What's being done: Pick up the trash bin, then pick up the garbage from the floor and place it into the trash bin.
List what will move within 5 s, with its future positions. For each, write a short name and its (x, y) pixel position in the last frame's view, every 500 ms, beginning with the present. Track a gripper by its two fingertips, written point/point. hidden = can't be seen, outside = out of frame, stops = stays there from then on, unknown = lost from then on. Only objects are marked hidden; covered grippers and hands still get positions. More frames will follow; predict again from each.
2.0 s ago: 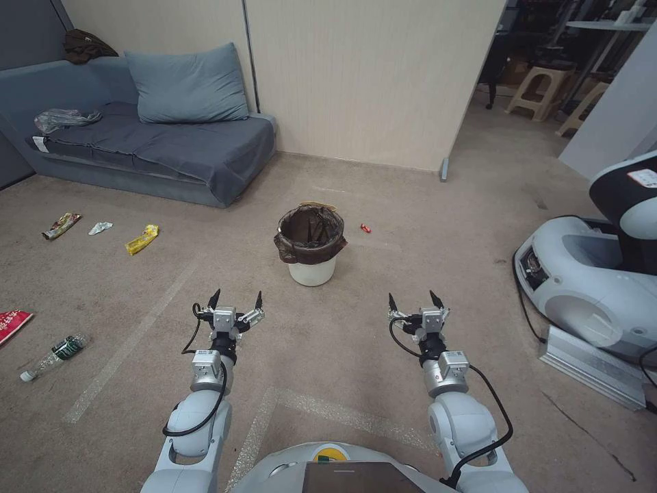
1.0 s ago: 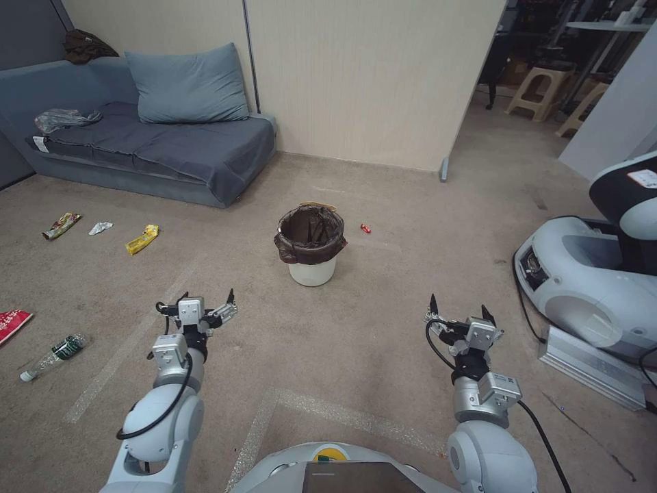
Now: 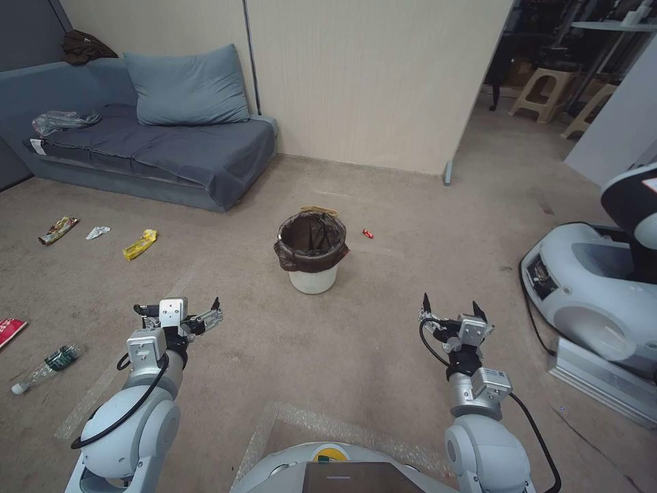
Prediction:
white trash bin with dark liner: (311, 252) (310, 280) (308, 327) (309, 329) (310, 332) (310, 332) (310, 332) (310, 332) (310, 332) (307, 333) (302, 316)
small red wrapper: (368, 233) (372, 255) (378, 286) stops
brown paper tray: (318, 214) (317, 233) (318, 261) stops
robot's left gripper: (171, 300)/(219, 296) (170, 301)/(218, 297) (169, 301)/(217, 297) (189, 282)/(234, 285) (249, 291)/(286, 298) (266, 307)/(299, 310) (268, 315)/(300, 314) (263, 315)/(295, 314) (266, 317)/(284, 316) (276, 320)/(277, 320) (273, 305)/(273, 305)
robot's right gripper: (473, 302)/(427, 293) (473, 301)/(427, 293) (474, 299)/(428, 290) (474, 301)/(428, 292) (476, 304)/(430, 295) (476, 310)/(430, 301) (474, 313)/(428, 303) stops

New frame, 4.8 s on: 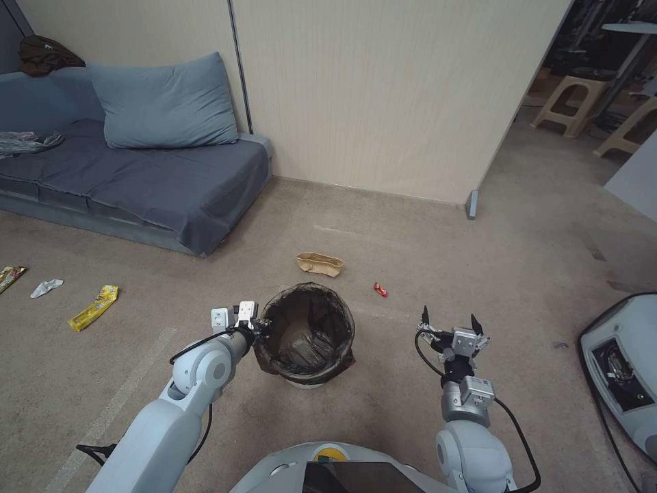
white trash bin with dark liner: (305, 335) (298, 287) (275, 281) (253, 282) (250, 284) (253, 286) (253, 285) (254, 283) (252, 285) (257, 286) (266, 290)
small red wrapper: (381, 290) (381, 290) (381, 290) (381, 290) (382, 297) (384, 308) (388, 326) stops
brown paper tray: (319, 265) hidden (319, 265) (319, 265) (320, 271) (320, 281) (320, 296) stops
robot's left gripper: (274, 315)/(275, 315) (262, 266)/(263, 266) (227, 256)/(228, 256) (202, 259)/(202, 259) (203, 262)/(203, 262) (205, 264)/(205, 264) (204, 263)/(205, 263) (207, 260)/(208, 260) (206, 263)/(206, 263) (208, 263)/(208, 263) (220, 264)/(220, 264)
robot's right gripper: (472, 315)/(427, 306) (474, 315)/(429, 305) (473, 313)/(426, 305) (471, 313)/(425, 305) (473, 313)/(427, 305) (471, 313)/(425, 305) (472, 311)/(426, 303) (485, 290)/(438, 282) (430, 300)/(395, 298) (399, 332)/(368, 334) (403, 328)/(373, 332)

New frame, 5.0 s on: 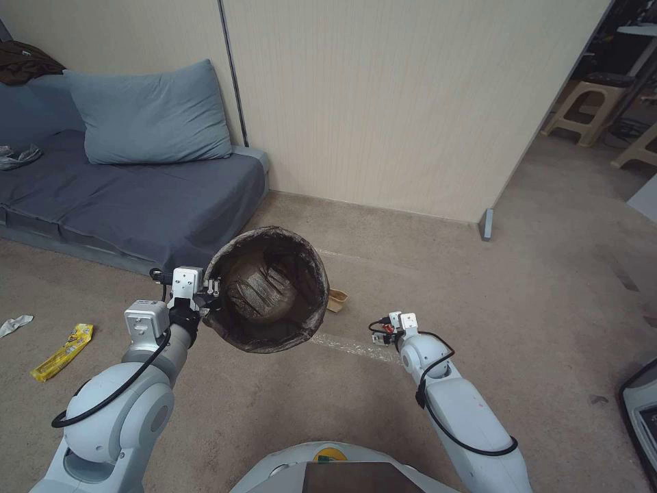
small red wrapper: (389, 328) (389, 328) (389, 328) (389, 328) (389, 328) (389, 328) hidden hidden (402, 243) (337, 230) (264, 252)
robot's right gripper: (403, 328)/(373, 332) (404, 326)/(375, 332) (403, 327)/(375, 333) (404, 326)/(376, 332) (405, 323)/(380, 328) (393, 327)/(383, 330) (391, 329)/(391, 329) (400, 324)/(400, 324) (414, 295)/(413, 295) (400, 230)/(400, 231) (252, 238)/(252, 238)

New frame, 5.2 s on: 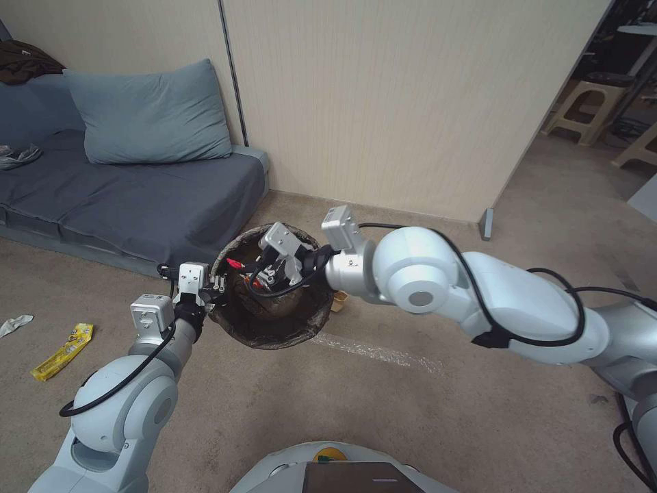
small red wrapper: (244, 273) (251, 281) (257, 290) (264, 298) stops
robot's right gripper: (242, 266)/(241, 267) (255, 269)/(247, 277) (268, 249)/(244, 274) (275, 240)/(243, 272) (437, 131)/(392, 140) (495, 262)/(444, 256) (484, 265)/(435, 260) (477, 265)/(430, 260) (476, 266)/(429, 260) (475, 267)/(429, 261) (471, 270)/(426, 264)

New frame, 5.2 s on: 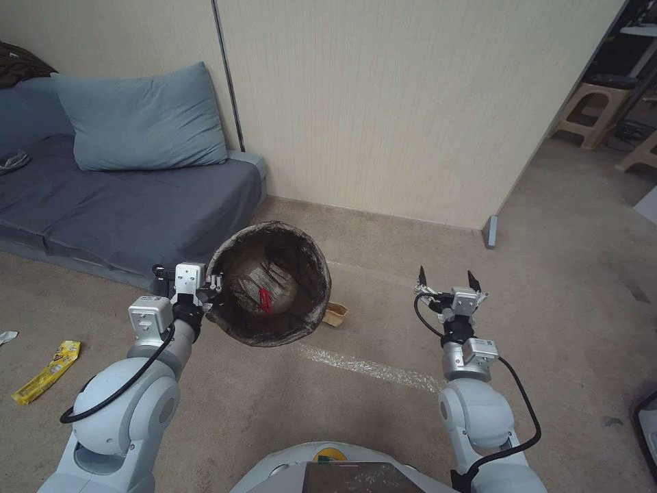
brown paper tray: (320, 311) (331, 312) (352, 313) (363, 314) stops
robot's right gripper: (469, 271)/(424, 266) (468, 272)/(422, 267) (467, 273)/(422, 268) (467, 274)/(422, 269) (469, 273)/(423, 270) (415, 258)/(384, 266) (373, 284)/(347, 297) (363, 298)/(338, 312) (376, 310)/(352, 325) (381, 310)/(358, 325) (375, 306)/(353, 322)

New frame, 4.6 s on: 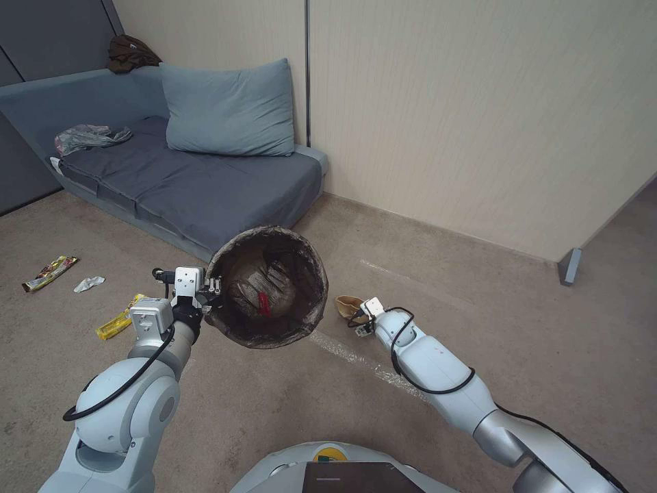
brown paper tray: (363, 314) (363, 314) (365, 314) (366, 313) (381, 285) (374, 208) (338, 230) (303, 251) (268, 272) (271, 275) (266, 293)
robot's right gripper: (380, 309)/(357, 324) (374, 306)/(352, 321) (370, 311)/(359, 319) (367, 315)/(367, 315) (383, 286)/(383, 286) (375, 214)/(375, 214) (293, 204)/(293, 204) (272, 265)/(271, 265) (272, 272)/(271, 273) (273, 257)/(255, 272) (281, 239)/(245, 268)

